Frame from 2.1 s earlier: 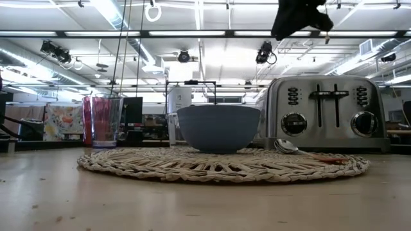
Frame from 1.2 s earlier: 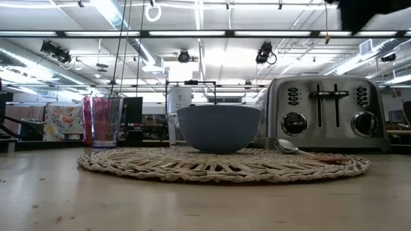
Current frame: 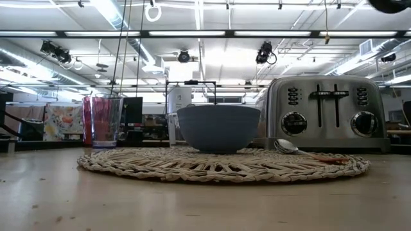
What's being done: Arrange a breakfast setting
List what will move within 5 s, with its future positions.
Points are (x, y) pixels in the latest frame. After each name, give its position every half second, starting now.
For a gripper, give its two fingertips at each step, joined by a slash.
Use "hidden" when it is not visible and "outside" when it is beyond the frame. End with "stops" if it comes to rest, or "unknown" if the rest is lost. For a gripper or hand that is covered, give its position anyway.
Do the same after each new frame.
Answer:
green plate: hidden hidden (281, 46) (146, 42) (128, 73) (131, 104) (121, 135) (119, 149) stops
robot's right gripper: outside outside outside outside (218, 94)/(215, 93) (227, 128)/(223, 126) (227, 134)/(210, 124) (244, 59)/(229, 57) (224, 91)/(217, 92) (239, 122)/(233, 121) (235, 120)/(234, 120)

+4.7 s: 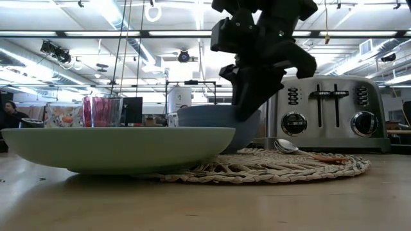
blue bowl: (219, 128) (222, 128) (231, 126) stops
robot's right gripper: (237, 121)/(233, 120) (239, 121)/(237, 121) (253, 113)/(249, 113) (257, 105)/(247, 105) (243, 28)/(246, 32) (266, 59)/(275, 59) (267, 81)/(277, 82) (272, 85)/(281, 85) (275, 86)/(279, 86) (279, 67)/(281, 67) (254, 0)/(256, 1)

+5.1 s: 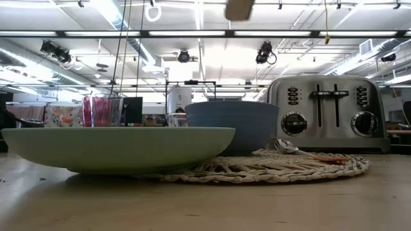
slice of toast: (240, 9) hidden (151, 10) (136, 71) (131, 102) hidden hidden hidden hidden hidden hidden
robot's right gripper: outside outside outside (160, 44)/(159, 41) (155, 80)/(153, 73) (161, 27)/(157, 24) (214, 39)/(199, 48) (146, 106)/(145, 106) (153, 142)/(154, 136) (166, 92)/(167, 92) (301, 27)/(293, 36)

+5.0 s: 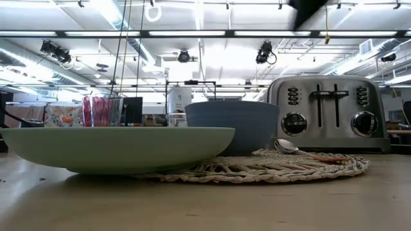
green plate: (118, 149) (115, 149) (106, 148) (101, 148) (97, 148) (93, 147) (89, 146) stops
blue bowl: (232, 126) (229, 126) (222, 126) (221, 126) (221, 126) (227, 125) (235, 124) stops
round woven placemat: (222, 164) (219, 164) (210, 164) (208, 164) (209, 165) (219, 168) (230, 172) stops
spoon with orange handle: (306, 153) (303, 153) (296, 153) (295, 153) (297, 154) (310, 156) (327, 157) stops
robot's left gripper: outside outside outside outside outside outside outside outside (152, 90)/(159, 86) (152, 144)/(158, 145) (145, 151)/(146, 151)
robot's right gripper: (301, 27)/(293, 36) (377, 145)/(362, 143) (353, 160)/(340, 158) (328, 145)/(317, 143) (314, 160)/(305, 156) (364, 165)/(343, 164) (320, 122)/(308, 120) (292, 147)/(285, 142) (300, 76)/(295, 79) (317, 48)/(312, 57) (319, 46)/(313, 56)

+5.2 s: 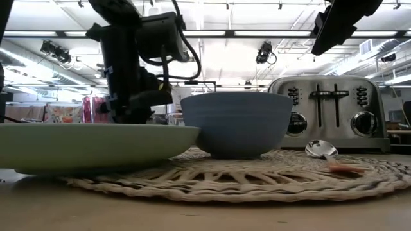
green plate: (90, 148) (108, 151) (109, 154) (109, 155) (106, 157) (106, 157) (106, 157) (98, 153) (83, 148) stops
blue bowl: (236, 124) (244, 123) (232, 123) (230, 123) (224, 122) (224, 122) (224, 122) (224, 122) (224, 122) (229, 122) (235, 121)
round woven placemat: (232, 173) (235, 177) (219, 177) (215, 178) (207, 185) stops
spoon with orange handle: (330, 157) (335, 157) (318, 156) stops
robot's left gripper: (137, 153)/(137, 153) (119, 158)/(120, 158) (101, 160)/(101, 160) (93, 162)/(94, 162) (84, 152)/(85, 152) (90, 79)/(92, 71) (103, 127)/(107, 119) (87, 144)/(91, 142) (88, 128)/(93, 124) (95, 106)/(102, 99) (94, 106)/(101, 100)
robot's right gripper: (319, 46)/(314, 56) (327, 43)/(319, 55) (358, 118)/(345, 116) (379, 167)/(358, 161) (393, 138)/(367, 137) (314, 45)/(296, 55) (294, 46)/(280, 56) (298, 44)/(284, 55) (278, 57)/(262, 67) (283, 107)/(264, 111) (303, 99)/(282, 108)

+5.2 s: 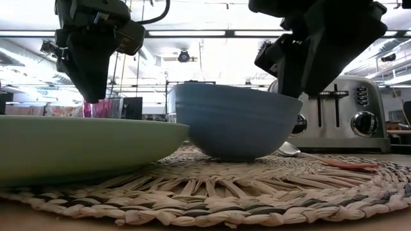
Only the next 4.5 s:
blue bowl: (237, 121) (229, 121) stops
robot's left gripper: (95, 106)/(102, 100) (104, 99)/(111, 91) (172, 63)/(182, 49) (183, 57)/(191, 49) (132, 46)/(140, 44) (122, 56)/(133, 57) (103, 78)/(114, 79) (109, 86)/(120, 88) (107, 94)/(116, 96) (105, 95)/(114, 97)
robot's right gripper: (308, 93)/(286, 104) (285, 58)/(268, 71) outside/(259, 9) (266, 21)/(267, 29) (260, 38)/(263, 44) (260, 44)/(262, 49) (262, 42)/(261, 46) (261, 43)/(261, 48) (261, 43)/(261, 48) (258, 41)/(259, 47)

